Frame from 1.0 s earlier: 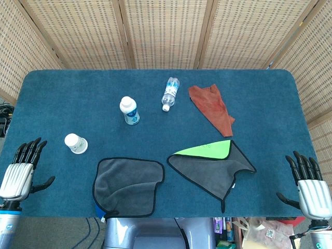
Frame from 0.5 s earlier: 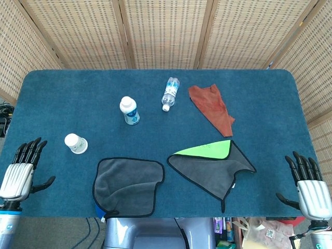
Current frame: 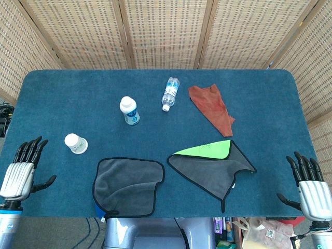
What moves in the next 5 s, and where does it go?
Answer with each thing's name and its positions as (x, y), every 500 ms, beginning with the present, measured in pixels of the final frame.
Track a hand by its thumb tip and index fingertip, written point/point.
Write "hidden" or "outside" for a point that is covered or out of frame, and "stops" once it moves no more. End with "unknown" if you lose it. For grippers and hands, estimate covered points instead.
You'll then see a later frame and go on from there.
white paper cup with green print: (76, 143) (76, 143) (76, 143) (76, 143) (76, 143) (76, 143) (76, 143) (76, 143) (76, 141) (71, 134) (57, 128)
left robot hand: (56, 176)/(47, 140) (51, 159)/(47, 126) (55, 147)/(55, 123) (60, 148)/(61, 128) (65, 149)/(66, 130) (68, 148)/(70, 129) (69, 148)/(70, 130) (71, 148)/(72, 133) (69, 146)/(70, 131) (64, 141)/(65, 125) (49, 135)/(49, 118)

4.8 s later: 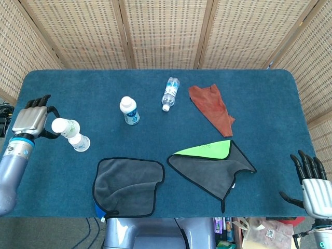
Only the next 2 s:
white paper cup with green print: (66, 128) (44, 129) (51, 137) (58, 143) (61, 143)
left robot hand: (59, 134)/(59, 118) (35, 135)/(35, 118) (43, 143)/(43, 126) (51, 148)/(50, 128) (53, 146)/(50, 114)

